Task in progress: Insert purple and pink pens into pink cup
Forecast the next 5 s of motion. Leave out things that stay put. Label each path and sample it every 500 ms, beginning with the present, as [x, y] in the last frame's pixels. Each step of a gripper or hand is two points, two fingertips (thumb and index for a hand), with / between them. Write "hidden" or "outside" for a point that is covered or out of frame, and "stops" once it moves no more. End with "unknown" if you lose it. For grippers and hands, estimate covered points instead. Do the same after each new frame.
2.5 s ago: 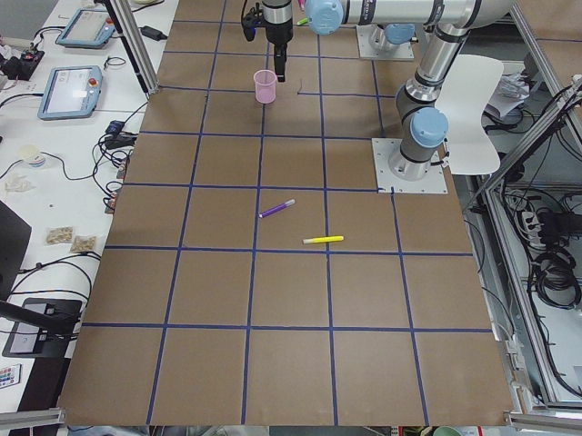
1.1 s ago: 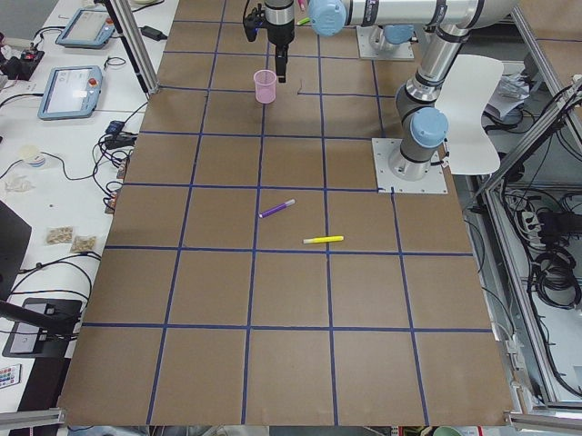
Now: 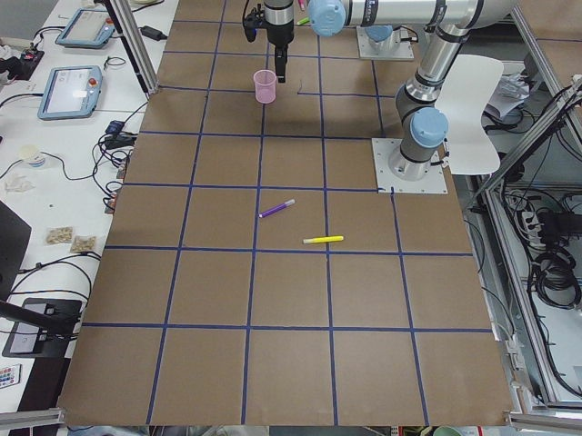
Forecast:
pink pen: [301, 4] [301, 4] [301, 4] hidden [301, 4] [301, 4] [301, 4] hidden hidden hidden [273, 5]
human hand: outside outside [13, 69]/[19, 65] [13, 67]/[20, 64] [11, 58]/[18, 58] [11, 57]/[18, 57] [12, 56]/[19, 56] outside outside outside outside
robot's left gripper: [282, 83]/[284, 64] [282, 84]/[284, 65] [279, 85]/[281, 66] [271, 115]/[267, 94] [268, 168]/[258, 147] [265, 204]/[255, 182] [264, 217]/[254, 195] [264, 223]/[254, 202] [265, 224]/[256, 205] [265, 223]/[257, 207] [264, 221]/[258, 210]
robot's right gripper: outside outside outside outside outside outside outside/[298, 0] outside outside outside [275, 3]/[271, 2]

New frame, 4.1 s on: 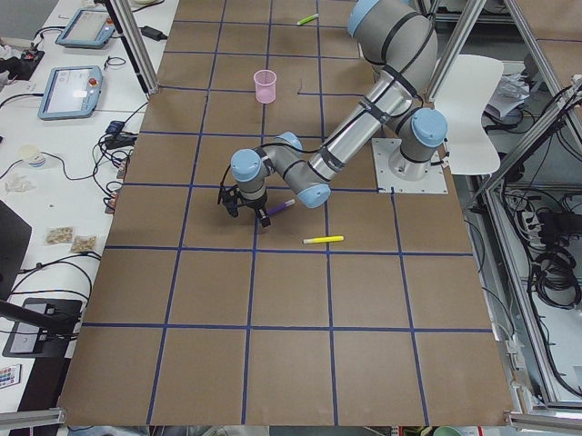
purple pen: [276, 208] [276, 208] [276, 207] [270, 196] [265, 185] [264, 179] [262, 173] [258, 163] [254, 153] [250, 143] [250, 115]
pink pen: hidden hidden [273, 6] [270, 30] [268, 52] [267, 61] [266, 69] [265, 74] [264, 79] [263, 83] [263, 84]
robot's left gripper: [265, 224]/[256, 205] [265, 223]/[257, 208] [263, 219]/[260, 212] [259, 213]/[257, 209] [246, 193]/[244, 189] [241, 181]/[239, 177] [242, 180]/[241, 176] [242, 180]/[241, 176] [241, 178]/[240, 175] [232, 151]/[231, 147] [222, 106]/[221, 103]
robot's right gripper: outside outside [275, 8]/[271, 8] [274, 31]/[270, 31] [271, 51]/[267, 50] [267, 57]/[263, 56] [267, 63]/[264, 63] [271, 66]/[264, 65] [275, 57]/[255, 54] [274, 19]/[253, 11] outside

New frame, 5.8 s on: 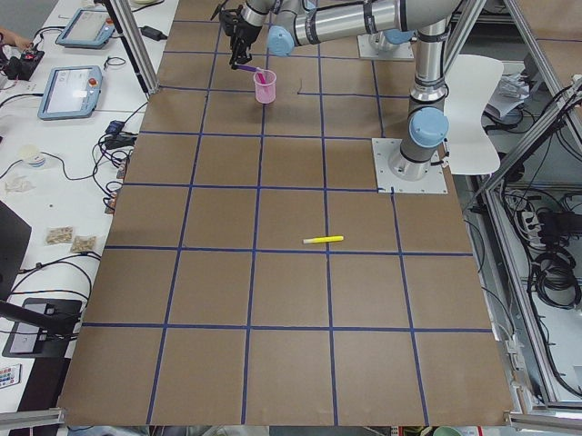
purple pen: [249, 69] [252, 69] [255, 70] [257, 72] [259, 74] [260, 76] [262, 80] [264, 84] stops
human hand: [24, 48]/[32, 46] [24, 48]/[32, 46] [25, 48]/[33, 46] [25, 47]/[33, 45] [26, 45]/[34, 43] [27, 44]/[35, 41] [29, 41]/[36, 37] [30, 39]/[38, 33] [31, 38]/[39, 32] [30, 39]/[38, 34] [23, 45]/[31, 42]
robot's left gripper: [233, 70]/[232, 67] [238, 67]/[236, 64] [239, 70]/[238, 67] [242, 70]/[241, 67] [243, 73]/[242, 70] [244, 74]/[242, 71] [245, 76]/[243, 74] [249, 78]/[243, 66] [248, 76]/[241, 62] [247, 83]/[243, 68] [257, 84]/[254, 67]

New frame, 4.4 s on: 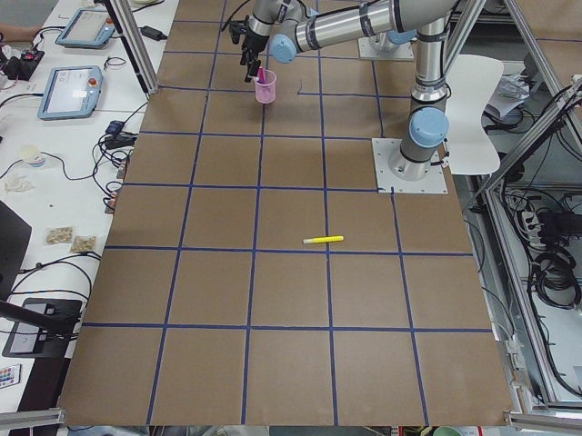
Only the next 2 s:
human hand: [31, 38]/[39, 33] [24, 44]/[32, 40] [18, 49]/[26, 47] stops
robot's left gripper: [247, 83]/[243, 67] [254, 83]/[251, 66] [264, 86]/[261, 69] [269, 89]/[271, 71] [270, 90]/[274, 72]

